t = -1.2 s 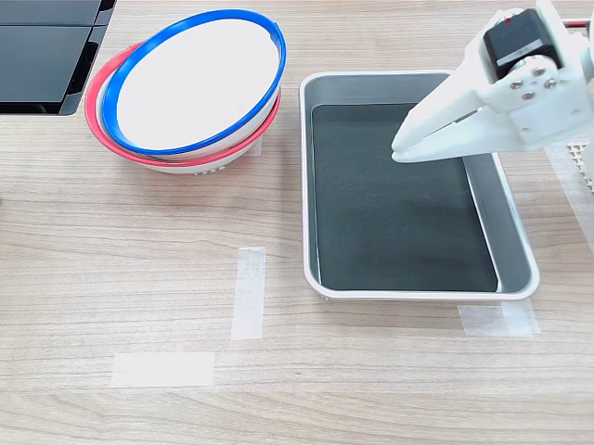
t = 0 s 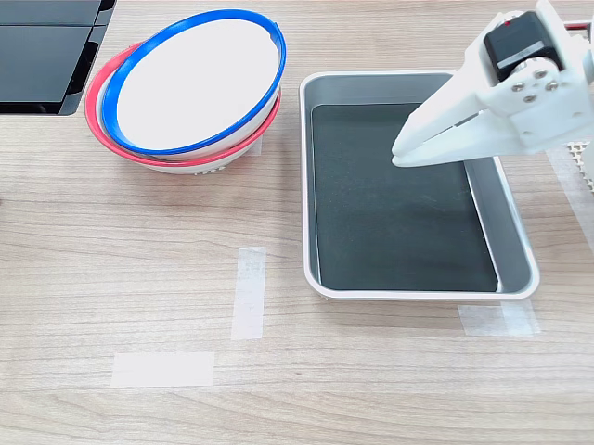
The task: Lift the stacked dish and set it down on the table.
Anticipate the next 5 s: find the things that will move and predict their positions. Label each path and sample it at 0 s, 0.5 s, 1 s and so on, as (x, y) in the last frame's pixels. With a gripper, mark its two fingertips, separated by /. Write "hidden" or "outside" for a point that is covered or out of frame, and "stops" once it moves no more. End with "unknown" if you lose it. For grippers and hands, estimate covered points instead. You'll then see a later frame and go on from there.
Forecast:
white bowl with blue rim: (194, 85) (194, 85) (194, 85) (182, 115) (154, 189) (126, 263) (154, 285) stops
white robot gripper: (393, 152)/(393, 161) (323, 71)/(345, 89) (258, 52)/(293, 73) (262, 77)/(274, 91) (233, 116)/(246, 128) (204, 156)/(217, 164) (217, 144)/(229, 150) (271, 20)/(273, 29) (368, 124)/(368, 135) (378, 134)/(378, 145) (387, 143)/(387, 154)

